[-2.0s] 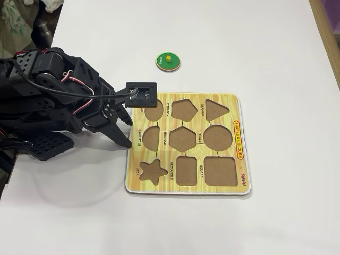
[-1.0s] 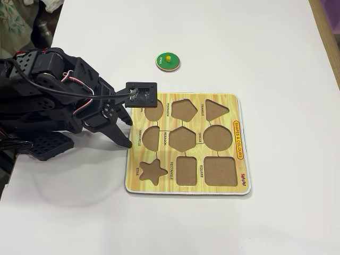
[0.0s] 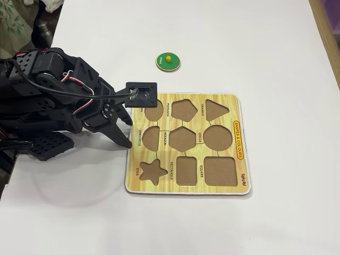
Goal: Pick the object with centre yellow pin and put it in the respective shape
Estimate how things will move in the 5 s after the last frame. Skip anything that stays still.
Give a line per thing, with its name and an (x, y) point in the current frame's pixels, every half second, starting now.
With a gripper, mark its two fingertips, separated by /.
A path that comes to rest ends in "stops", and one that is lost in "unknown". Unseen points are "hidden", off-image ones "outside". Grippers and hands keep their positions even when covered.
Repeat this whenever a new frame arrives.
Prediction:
gripper: (132, 127)/(131, 147) (131, 128)/(130, 148) (124, 120)/(123, 141) (149, 82)/(157, 100) (152, 57)/(165, 70) (149, 51)/(164, 63) (154, 52)/(169, 63) (160, 55)/(174, 65) (160, 58)/(174, 68) (160, 58)/(174, 68) (156, 62)/(170, 71)

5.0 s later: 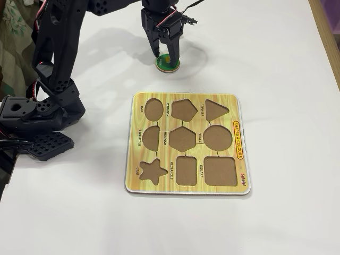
gripper: (156, 62)/(170, 71) (157, 62)/(165, 68) (157, 62)/(163, 67) (158, 62)/(162, 65) (164, 59)/(168, 62) (158, 66)/(161, 69) (156, 68)/(159, 70) (146, 73)/(146, 73) (145, 73)/(152, 78) (147, 69)/(154, 74) (156, 66)/(162, 71)

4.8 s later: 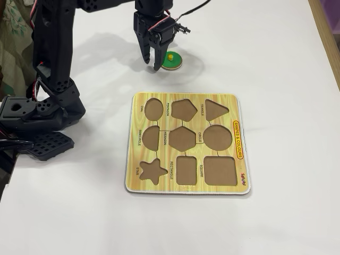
gripper: (148, 66)/(155, 71) (164, 64)/(171, 70) (166, 63)/(173, 69) (162, 60)/(169, 66) (166, 58)/(173, 63) (164, 62)/(171, 67) (162, 63)/(165, 66) (162, 63)/(168, 68) (166, 61)/(173, 65) stops

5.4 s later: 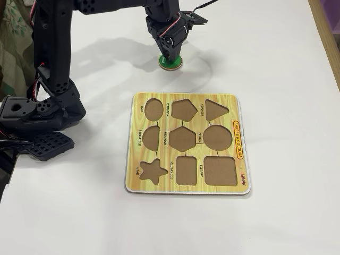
green disc with yellow pin: (171, 61) (170, 60) (181, 74) (193, 88) (204, 112) (214, 134) (221, 117) (223, 119) (221, 128) (218, 132) (218, 138)
gripper: (167, 61)/(170, 63) (168, 58)/(170, 60) (186, 58)/(188, 60) (191, 86)/(193, 89) (196, 124)/(199, 127) (211, 130)/(214, 132) (215, 111)/(218, 113) (221, 117)/(224, 120) (220, 122)/(223, 124) (215, 126)/(218, 129) (215, 134)/(218, 137)

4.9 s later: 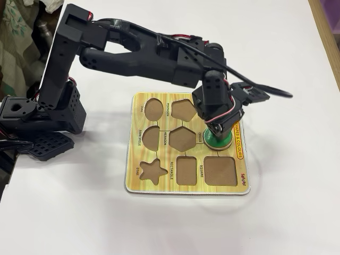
gripper: (215, 133)/(218, 136) (215, 135)/(218, 138) (215, 128)/(218, 130) (215, 129)/(218, 131) (216, 129)/(218, 132) (216, 130)/(218, 133) (216, 133)/(219, 136) (216, 133)/(219, 136) (216, 133)/(219, 136) (216, 131)/(218, 134) (215, 124)/(227, 134)

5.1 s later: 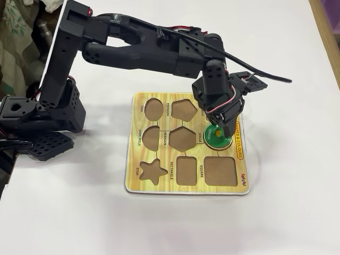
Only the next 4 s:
gripper: (215, 125)/(227, 135) (202, 113)/(213, 124) (192, 98)/(196, 112) (164, 96)/(162, 111) (151, 100)/(148, 116) (148, 116)/(144, 132) (141, 127)/(139, 140) (133, 129)/(131, 142) (132, 129)/(131, 142)

